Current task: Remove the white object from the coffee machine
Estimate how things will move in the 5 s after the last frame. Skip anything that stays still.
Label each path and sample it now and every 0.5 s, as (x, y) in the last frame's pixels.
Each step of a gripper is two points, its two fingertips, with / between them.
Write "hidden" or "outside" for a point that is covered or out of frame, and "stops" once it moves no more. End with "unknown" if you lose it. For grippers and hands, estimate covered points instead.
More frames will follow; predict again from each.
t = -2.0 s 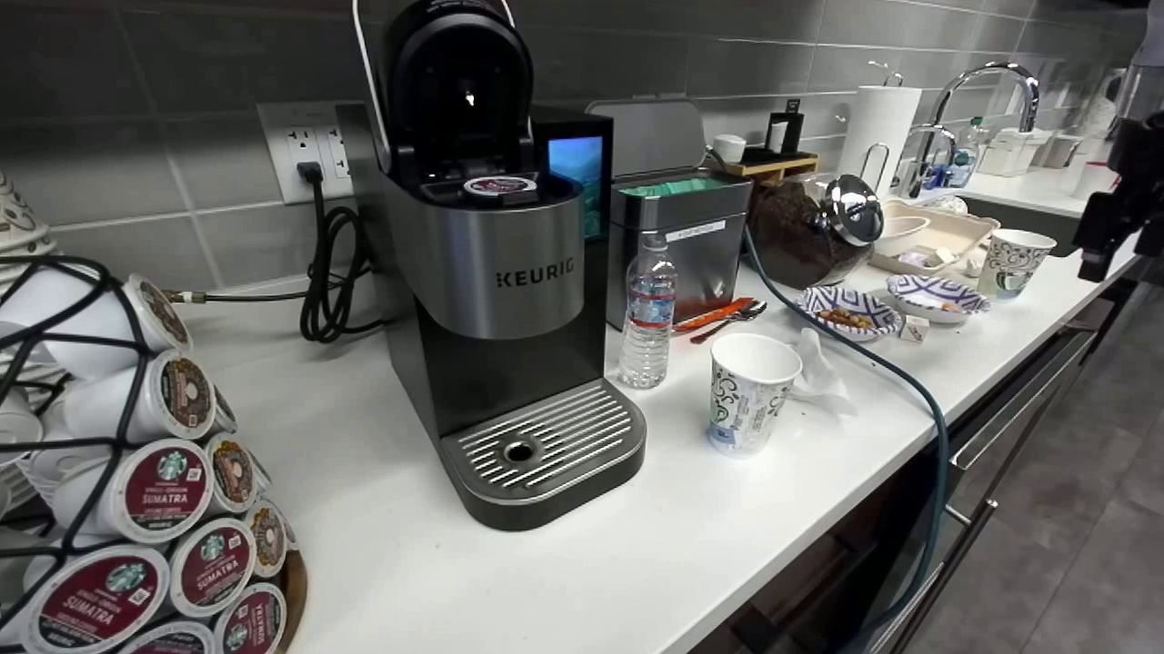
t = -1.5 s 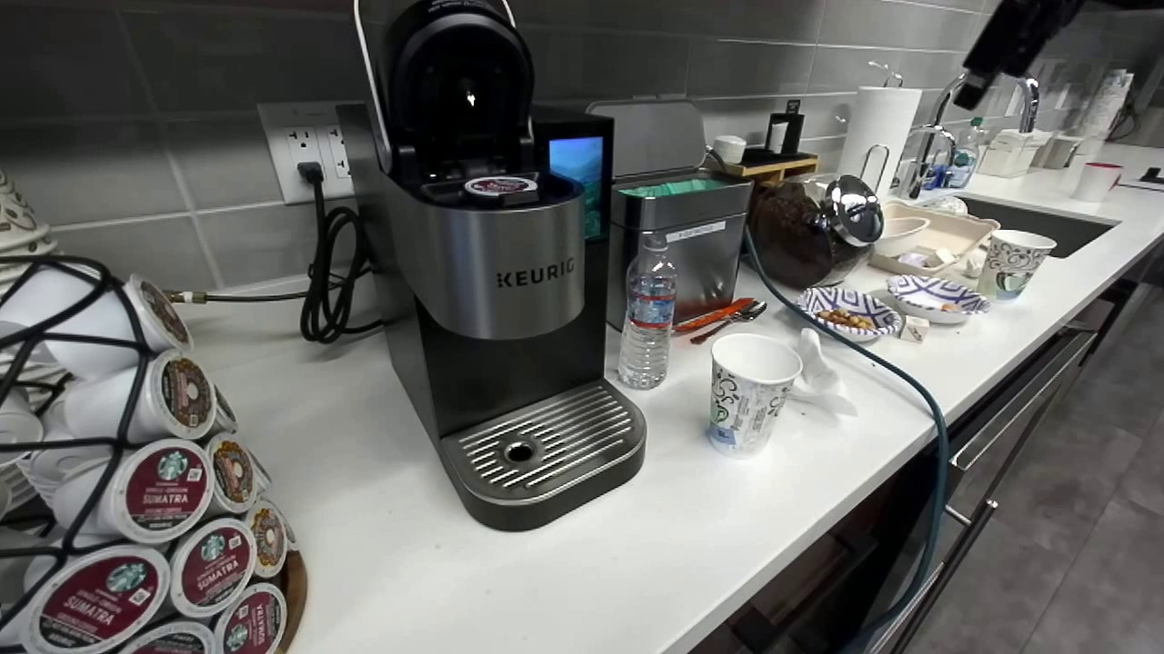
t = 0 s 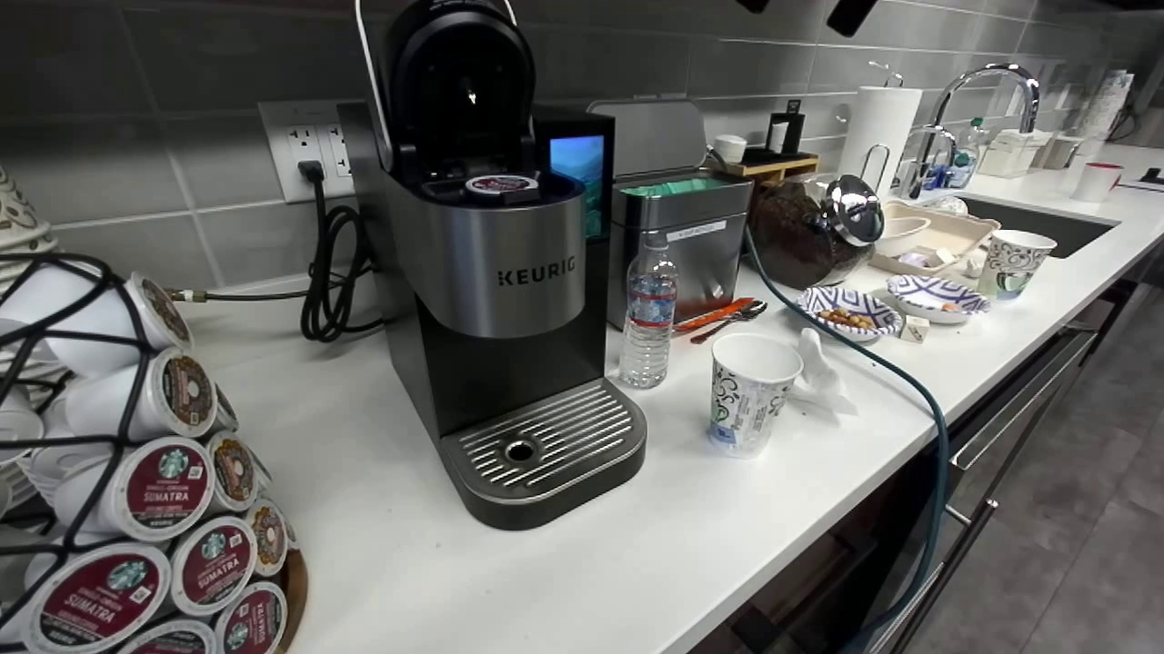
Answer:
white coffee pod: (502, 211) (502, 211) (502, 211) (502, 211) (502, 211) (502, 211) (502, 211) (502, 211) (502, 211) (502, 210) (499, 175)
gripper: (833, 32)/(748, 10) (676, 27)/outside (665, 21)/outside (654, 16)/outside (581, 61)/(437, 33) (567, 147)/(439, 144) (557, 162)/(436, 167) (556, 167)/(448, 177) (544, 178)/(454, 187) (524, 178)/(461, 184) (522, 172)/(461, 178)

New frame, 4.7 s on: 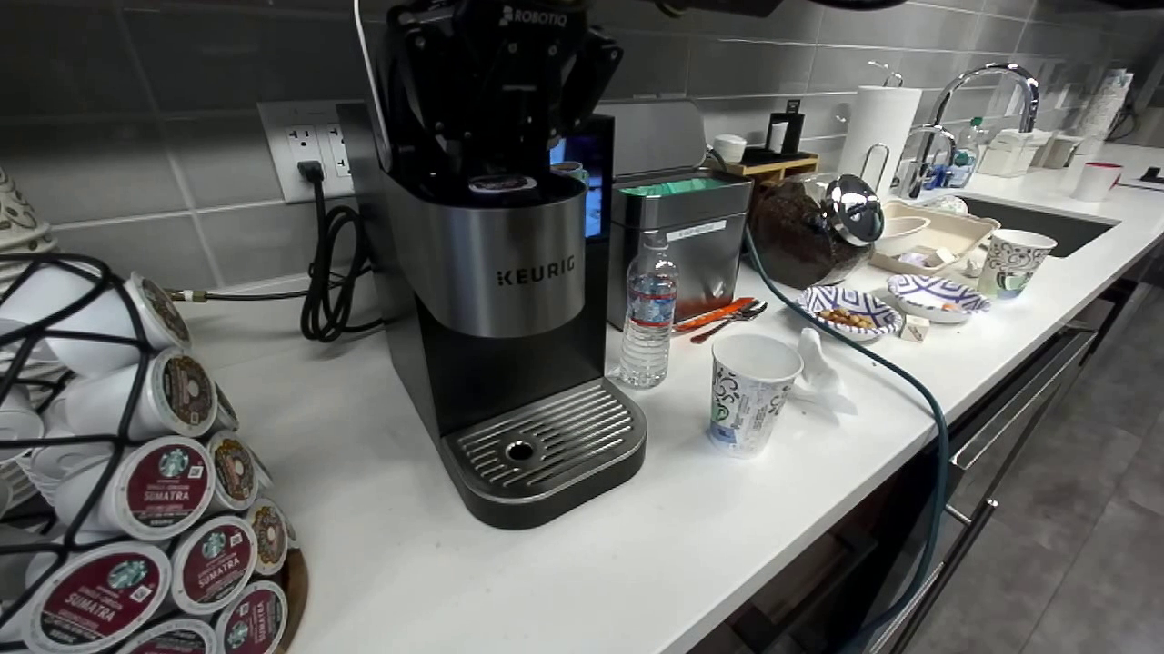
white coffee pod: (502, 209) (496, 146) (489, 84) (617, 68) (776, 172) (808, 196) (818, 253) (827, 305) (822, 304) (810, 336) (789, 356)
gripper: (523, 177)/(462, 182) (512, 117)/(446, 119) (514, 40)/(439, 33) (647, 25)/(566, 15) (814, 146)/(742, 146) (837, 158)/(768, 159) (839, 239)/(789, 237) (853, 286)/(810, 278) (849, 284)/(806, 278) (830, 320)/(790, 315) (809, 345)/(772, 337)

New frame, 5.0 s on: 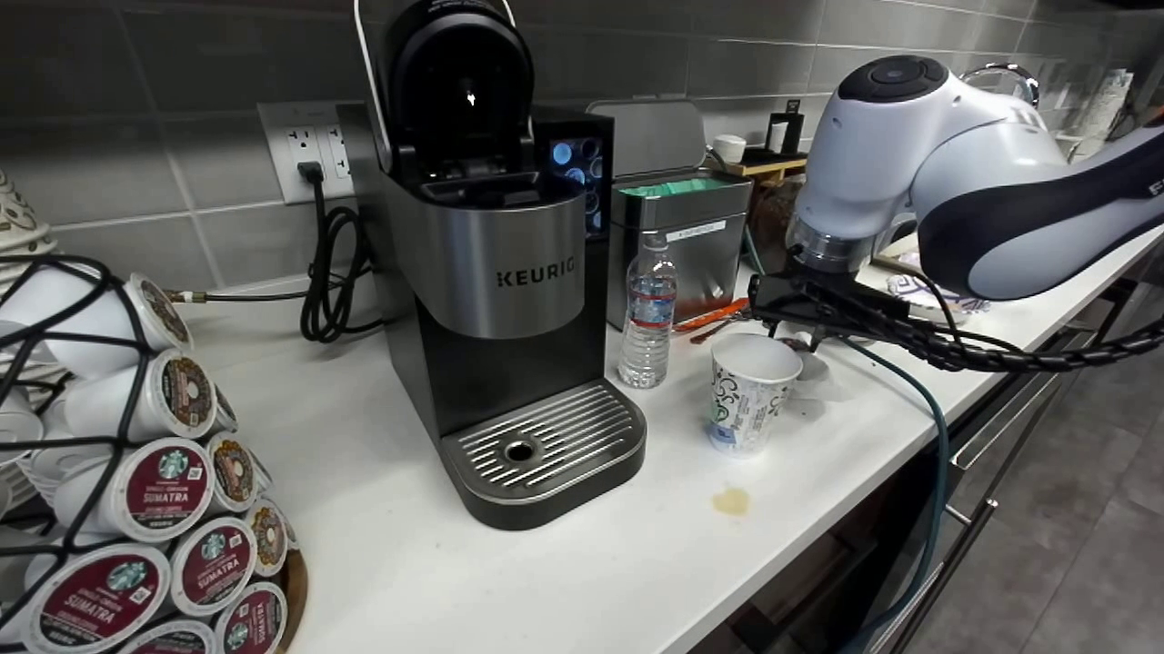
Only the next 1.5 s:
gripper: (809, 345)/(772, 337) (820, 353)/(766, 340) (833, 288)/(764, 268) (881, 224)/(796, 204)

